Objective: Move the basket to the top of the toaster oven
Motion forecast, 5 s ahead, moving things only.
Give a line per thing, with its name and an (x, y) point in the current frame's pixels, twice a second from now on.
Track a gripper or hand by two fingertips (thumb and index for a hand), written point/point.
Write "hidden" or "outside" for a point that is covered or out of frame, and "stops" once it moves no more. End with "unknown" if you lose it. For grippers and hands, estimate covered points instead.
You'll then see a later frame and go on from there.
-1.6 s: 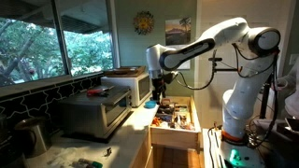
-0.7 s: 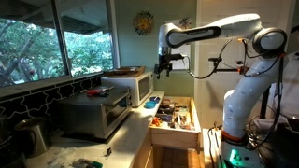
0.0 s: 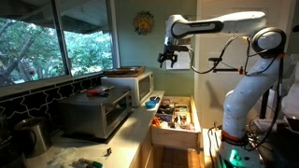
human hand: outside outside outside (273, 73)/(269, 77) (250, 87)/(245, 90) (252, 82)/(248, 85) (262, 77)/(259, 80) (258, 85)/(254, 88) (253, 86)/(249, 89) (251, 88)/(247, 91) (250, 92)/(247, 95)
gripper: (171, 67)/(161, 68) (172, 59)/(163, 58) (165, 54)/(157, 52) (164, 54)/(156, 51) (155, 64)/(148, 59) (152, 66)/(145, 62) (150, 66)/(144, 61) (138, 68)/(132, 63) (140, 70)/(134, 65) (140, 71)/(134, 66) (139, 71)/(135, 68)

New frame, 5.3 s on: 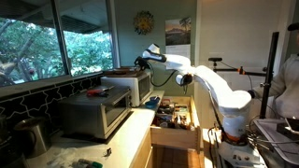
human hand: (249, 92)/(246, 96) (250, 85)/(246, 89) (257, 80)/(253, 83) (264, 78)/(260, 81) (264, 81)/(260, 84) (262, 81)/(258, 84) (265, 72)/(261, 75) (260, 73)/(256, 76) (257, 78)/(253, 81) (256, 81)/(252, 84) (255, 83)/(250, 87)
gripper: (139, 71)/(134, 68) (138, 72)/(137, 71) (139, 68)/(137, 66) (143, 62)/(137, 59) (145, 65)/(138, 62) (144, 64)/(137, 62) (143, 64)/(136, 62) (140, 66)/(133, 63) (140, 69)/(135, 67) (138, 68)/(135, 66) (137, 70)/(134, 68)

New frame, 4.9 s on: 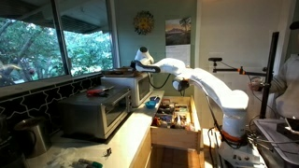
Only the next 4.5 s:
brown woven basket: (123, 71) (124, 70) (125, 65) (126, 60) (113, 53) (101, 47) (90, 55) (97, 64) (100, 72) (100, 82)
human hand: (255, 84)/(250, 87) (254, 82)/(250, 86) (260, 70)/(256, 74) (266, 58)/(262, 62) outside outside (281, 53)/(276, 57) (281, 55)/(276, 59) (286, 62)/(282, 66) (288, 64)/(284, 68)
gripper: (138, 69)/(134, 68) (137, 70)/(134, 69) (136, 70)/(136, 70) (138, 63)/(137, 63) (134, 51)/(134, 50) (117, 49)/(116, 49) (106, 56)/(104, 56) (116, 60)/(115, 60) (116, 68)/(115, 68) (118, 76)/(117, 76)

